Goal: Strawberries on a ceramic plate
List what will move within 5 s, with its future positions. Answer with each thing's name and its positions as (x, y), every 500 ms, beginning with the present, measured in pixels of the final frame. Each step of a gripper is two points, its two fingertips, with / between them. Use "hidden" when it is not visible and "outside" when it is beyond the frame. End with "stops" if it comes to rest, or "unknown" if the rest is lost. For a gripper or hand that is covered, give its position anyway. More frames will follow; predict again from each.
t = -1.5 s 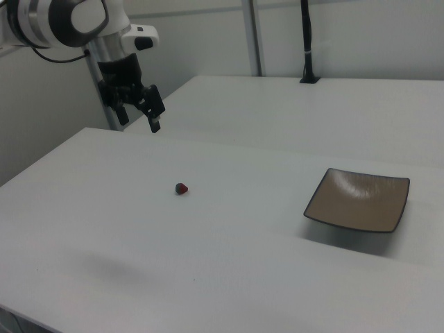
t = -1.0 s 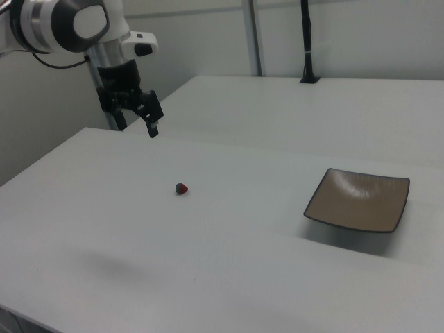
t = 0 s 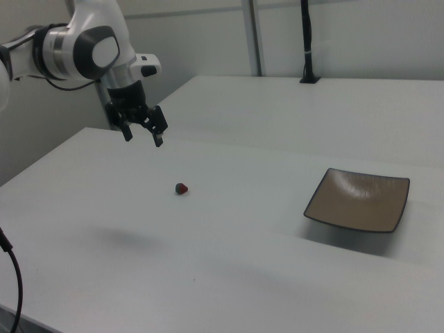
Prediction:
red strawberry: (181, 189) (181, 189) (181, 189) (181, 189) (181, 189) (181, 188) (182, 186) (183, 180) (184, 163) (184, 146) (220, 151)
gripper: (159, 145)/(132, 140) (174, 155)/(147, 150) (179, 165)/(154, 161) (185, 176)/(160, 171) (190, 182)/(166, 178) (193, 187)/(170, 183) (189, 189)/(179, 189) (188, 178)/(179, 178) (183, 156)/(173, 156) (186, 144)/(176, 142) (216, 148)/(204, 147)

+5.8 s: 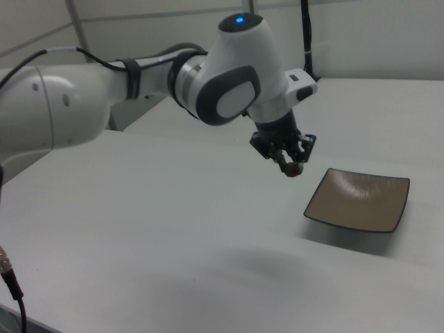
red strawberry: (293, 169) (323, 180) (337, 191) (345, 201) (353, 202) stops
gripper: (300, 171)/(286, 169) (334, 179)/(321, 177) (342, 189)/(330, 188) (345, 193)/(329, 192) (352, 181)/(320, 181) (323, 166)/(288, 162) (270, 147)/(234, 136) (220, 132)/(186, 119) (178, 128)/(146, 119) (173, 131)/(142, 123) (175, 132)/(144, 125)

